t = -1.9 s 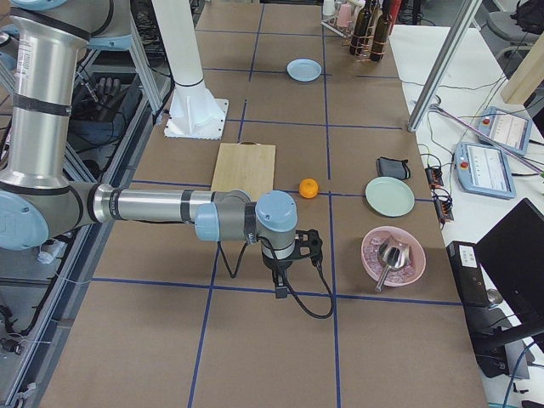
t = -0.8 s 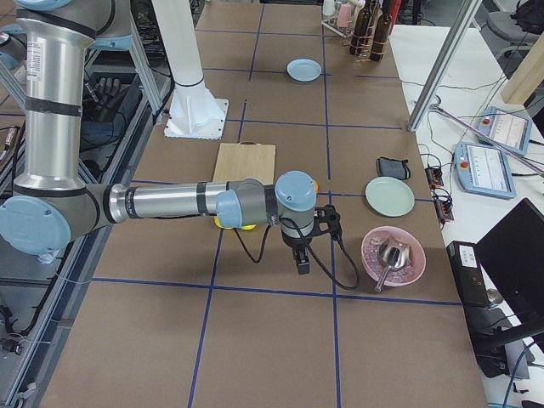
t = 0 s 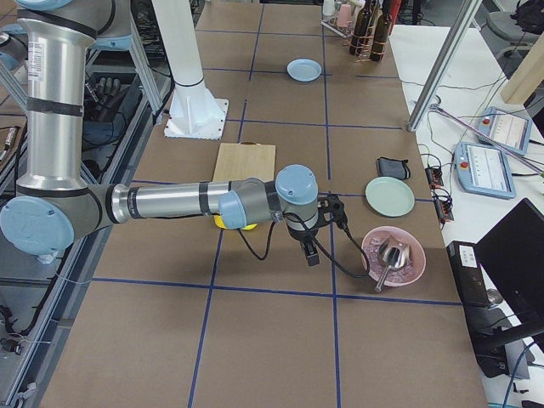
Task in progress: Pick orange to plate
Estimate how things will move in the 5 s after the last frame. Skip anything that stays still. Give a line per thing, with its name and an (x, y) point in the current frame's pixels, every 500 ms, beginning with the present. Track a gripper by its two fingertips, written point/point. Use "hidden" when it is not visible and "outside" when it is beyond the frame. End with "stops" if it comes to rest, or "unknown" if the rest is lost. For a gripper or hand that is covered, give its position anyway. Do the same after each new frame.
light blue plate: (304, 70) (304, 70) (304, 70) (304, 70) (304, 71) (304, 72) (315, 90) (315, 109) (309, 121) stops
robot's left gripper: outside/(316, 4) (315, 29)/(312, 36) (309, 50)/(308, 55) (306, 58)/(304, 63) (305, 62)/(304, 63) (306, 62)/(306, 62) (319, 76)/(319, 76) (314, 102)/(314, 102) (310, 110)/(310, 110) (311, 105)/(310, 109) (321, 68)/(316, 76)

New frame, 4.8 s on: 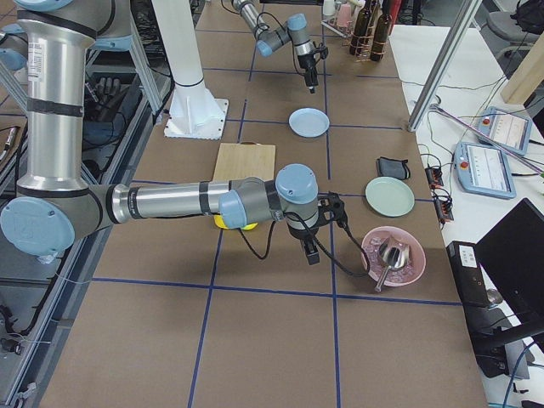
orange: hidden hidden hidden hidden (309, 189) (309, 189) (309, 189) (309, 189) (310, 178) (315, 148) (312, 136)
robot's left gripper: (316, 86)/(312, 93) (332, 32)/(325, 41) outside/(314, 4) outside stops
robot's right gripper: (302, 230)/(312, 258) (304, 228)/(314, 255) (309, 218)/(321, 243) (310, 206)/(322, 231) (315, 184)/(324, 205) (312, 171)/(318, 189) (309, 176)/(314, 192) (306, 183)/(311, 199) (310, 176)/(315, 188) (315, 135)/(318, 147) (313, 113)/(314, 122)

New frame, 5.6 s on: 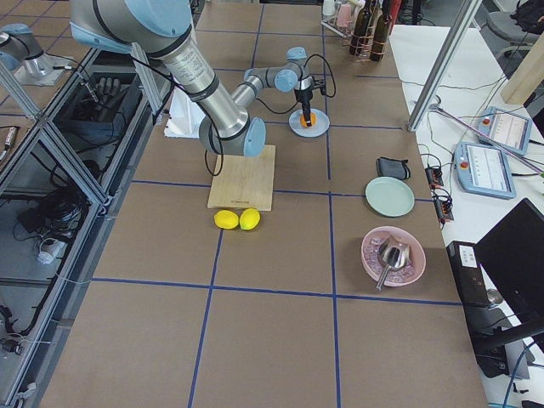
robot's right gripper: (308, 118)/(309, 126) (308, 118)/(309, 126) (320, 110)/(321, 121) (344, 118)/(351, 131) (359, 166)/(375, 183) (327, 237)/(339, 263) (299, 264)/(307, 292) (295, 265)/(303, 294) stops

